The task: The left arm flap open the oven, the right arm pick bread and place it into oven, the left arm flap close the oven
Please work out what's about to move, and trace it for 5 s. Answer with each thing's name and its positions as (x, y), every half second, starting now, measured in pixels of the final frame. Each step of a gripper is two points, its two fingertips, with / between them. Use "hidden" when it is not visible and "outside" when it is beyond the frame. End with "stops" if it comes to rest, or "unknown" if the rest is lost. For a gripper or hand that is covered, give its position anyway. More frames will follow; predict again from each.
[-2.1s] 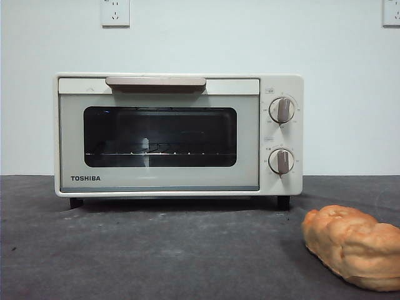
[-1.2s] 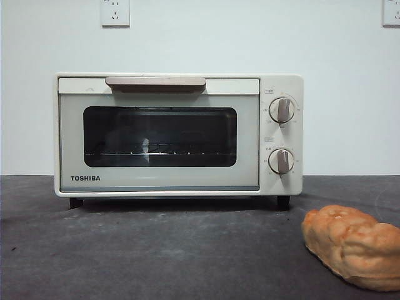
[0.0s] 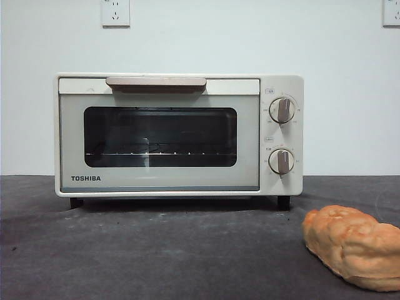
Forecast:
golden bread loaf: (356, 247) (356, 247) (356, 247) (356, 247) (355, 246) (354, 158) (361, 95) (362, 89) stops
left gripper: outside outside outside outside outside (5, 2)/(2, 5) (84, 16)/(81, 21) (130, 46)/(126, 50) (144, 71)/(140, 75) (153, 76)/(148, 79) (158, 85)/(153, 88)
right gripper: outside outside (365, 140)/(399, 155) (330, 197)/(379, 201) (323, 239)/(368, 229) (319, 154)/(361, 140) (328, 94)/(371, 77) (329, 88)/(373, 71) stops

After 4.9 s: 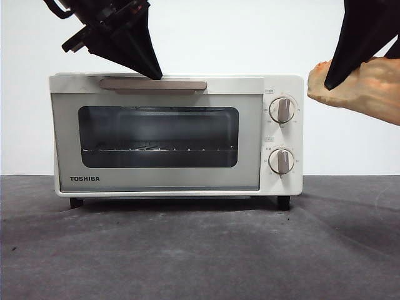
golden bread loaf: (362, 89) (362, 89) (358, 87) (320, 82) (212, 108) (175, 135) (176, 141) (173, 146) stops
oven door with glass window: (157, 133) (150, 148) (146, 211) stops
left gripper: (161, 76)/(157, 80) (145, 117)/(139, 121) (133, 122)/(125, 127) (34, 43)/(28, 47) outside outside outside outside outside outside outside
right gripper: (329, 88)/(373, 71) (329, 88)/(373, 71) (325, 86)/(370, 70) (283, 77)/(330, 68) (186, 103)/(222, 102) (162, 123)/(192, 131) (159, 133)/(194, 143) (149, 123)/(199, 136) (164, 19)/(219, 44) (229, 4)/(275, 42) (246, 0)/(288, 36)

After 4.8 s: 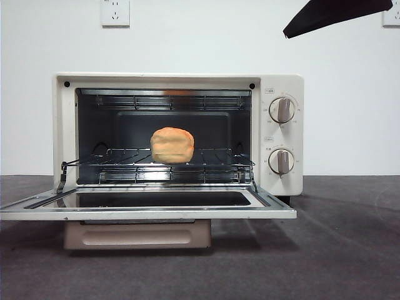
golden bread loaf: (173, 146) (173, 146) (173, 146) (173, 146) (173, 145) (175, 138) stops
oven door with glass window: (146, 210) (146, 210) (146, 210) (146, 210) (147, 209) (148, 178) (155, 144) (159, 134) stops
left gripper: outside outside (7, 154)/(3, 160) (15, 209)/(9, 215) (28, 220)/(22, 227) (42, 197)/(37, 204) (58, 152)/(56, 157) (66, 123)/(64, 127) (60, 74)/(57, 80) (55, 43)/(53, 48) outside
right gripper: (242, 0)/(285, 35) (252, 0)/(293, 39) (258, 0)/(299, 41) (258, 0)/(299, 41) (258, 0)/(299, 41) (258, 0)/(299, 41) (258, 0)/(299, 41) (258, 0)/(299, 41) (259, 2)/(302, 42) (257, 2)/(300, 38) (253, 0)/(297, 33)

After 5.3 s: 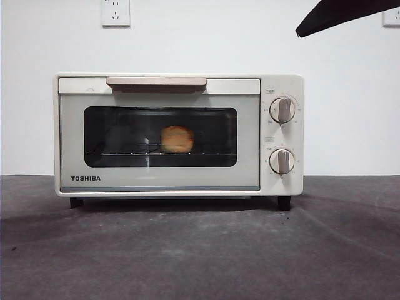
right gripper: (254, 0)/(298, 34) (251, 0)/(294, 31) (234, 0)/(276, 17) stops

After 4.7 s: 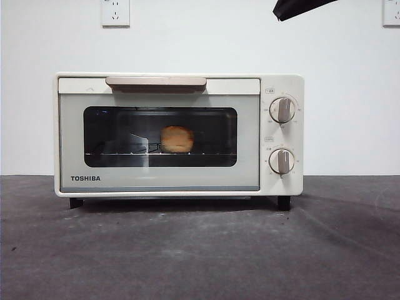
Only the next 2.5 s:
right gripper: (235, 0)/(277, 17) (237, 0)/(278, 17) (312, 0)/(356, 2) outside outside outside

